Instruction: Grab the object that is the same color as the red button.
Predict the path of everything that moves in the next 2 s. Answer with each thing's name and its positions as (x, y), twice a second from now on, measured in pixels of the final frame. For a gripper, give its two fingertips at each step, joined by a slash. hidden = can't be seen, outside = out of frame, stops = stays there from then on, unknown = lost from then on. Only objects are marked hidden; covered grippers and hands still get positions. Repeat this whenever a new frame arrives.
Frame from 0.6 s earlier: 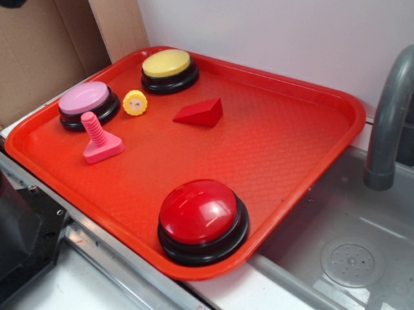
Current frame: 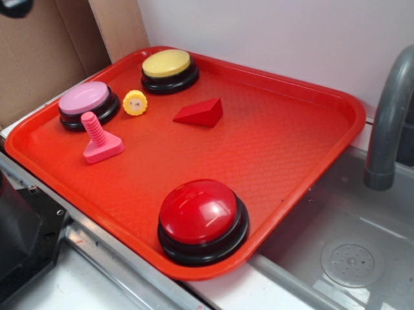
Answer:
robot's right gripper: (2, 1)/(32, 11) (103, 18)/(124, 38) (174, 61)/(177, 84) (208, 103)/(199, 126) (217, 110)/(208, 129)

